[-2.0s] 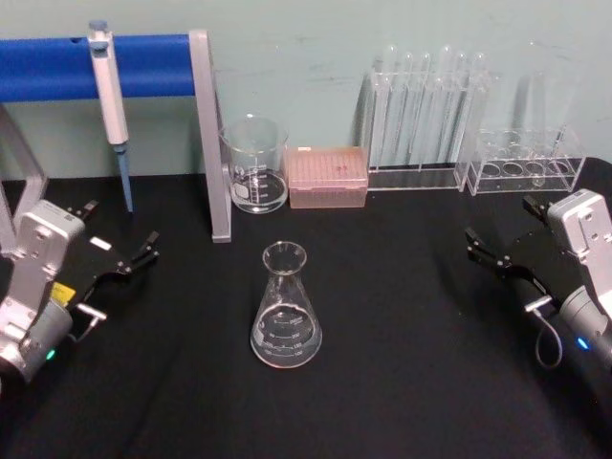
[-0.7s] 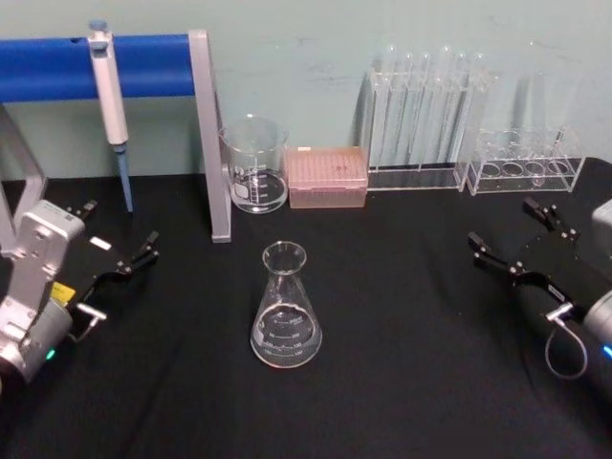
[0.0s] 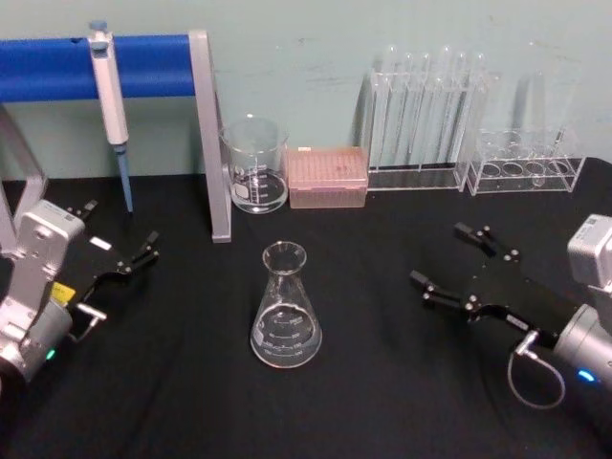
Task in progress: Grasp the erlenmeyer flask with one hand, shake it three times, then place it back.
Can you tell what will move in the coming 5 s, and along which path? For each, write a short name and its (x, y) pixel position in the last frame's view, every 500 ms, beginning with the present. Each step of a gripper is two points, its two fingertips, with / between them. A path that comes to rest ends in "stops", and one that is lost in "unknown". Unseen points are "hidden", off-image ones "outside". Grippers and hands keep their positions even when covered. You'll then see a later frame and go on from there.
robot's right gripper: (417, 277)/(458, 232) (376, 298)/(411, 246) (344, 298)/(375, 245) (316, 296)/(346, 243) (297, 293)/(326, 240) (278, 294)/(306, 242) (270, 295)/(297, 244) stops

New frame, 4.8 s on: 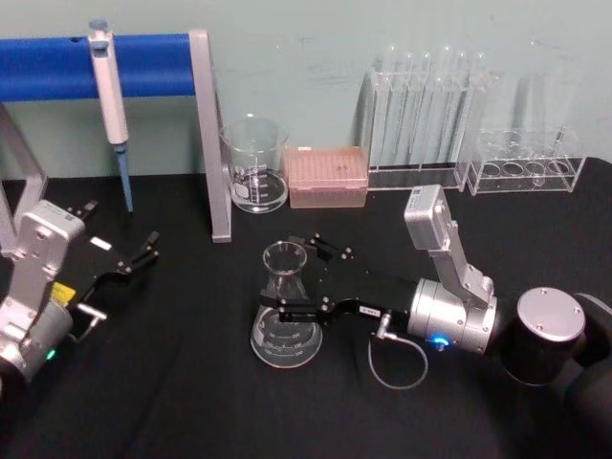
glass erlenmeyer flask: (286, 310) (286, 310) (286, 309) (286, 304) (288, 276) (315, 229) (316, 207) (272, 229) (236, 258) (338, 223) (440, 187)
robot's right gripper: (267, 294)/(293, 244) (269, 287)/(288, 250) (273, 280)/(285, 257) (273, 280)/(285, 257) (277, 236)/(292, 213) (311, 174)/(331, 155) (324, 163)/(345, 145) (251, 198)/(269, 175) (200, 231)/(215, 205) (302, 177)/(322, 157) (444, 148)/(470, 135)

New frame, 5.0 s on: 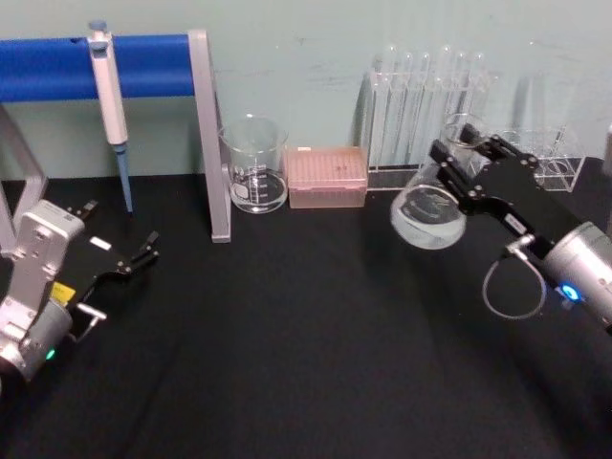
glass erlenmeyer flask: (440, 187) (437, 190) (291, 223) (266, 230) (301, 207) (420, 180) (420, 181) (351, 203) (288, 225) (286, 229) (288, 240)
robot's right gripper: (444, 148)/(470, 135) (434, 151)/(459, 138) (282, 186)/(301, 166) (222, 215)/(238, 192) (299, 164)/(319, 145) (434, 135)/(459, 123) (435, 139)/(460, 126) (322, 167)/(342, 150) (278, 187)/(297, 168) (277, 190)/(296, 171) (280, 201)/(298, 183)

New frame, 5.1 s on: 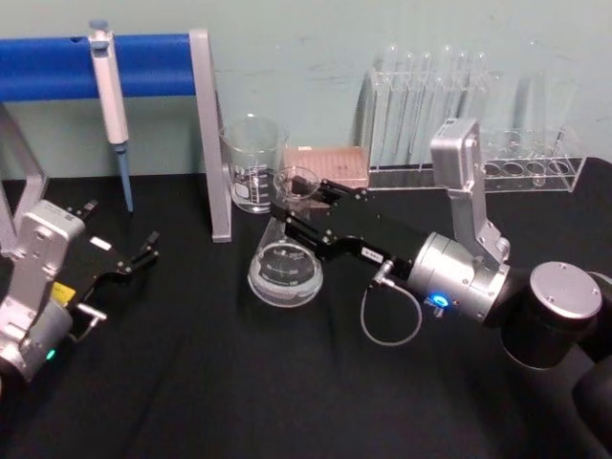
glass erlenmeyer flask: (289, 243) (290, 264) (290, 280) (290, 291) (292, 299) (292, 300) stops
robot's right gripper: (280, 206)/(297, 188) (280, 229)/(297, 210) (277, 244)/(294, 225) (277, 257)/(293, 238) (278, 265)/(294, 246) (278, 267)/(294, 248) (278, 268)/(293, 249) (278, 268)/(294, 249) (272, 278)/(301, 243) (270, 281)/(304, 240) (275, 286)/(308, 244)

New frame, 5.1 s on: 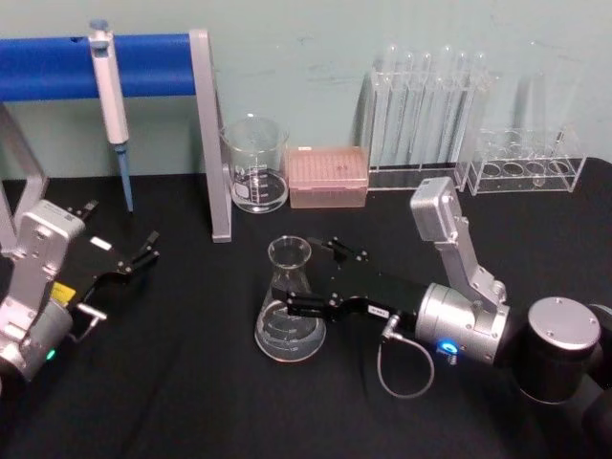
robot's right gripper: (279, 289)/(313, 246) (318, 298)/(352, 257) (386, 245)/(431, 217) (398, 226)/(445, 204) (385, 231)/(431, 210) stops

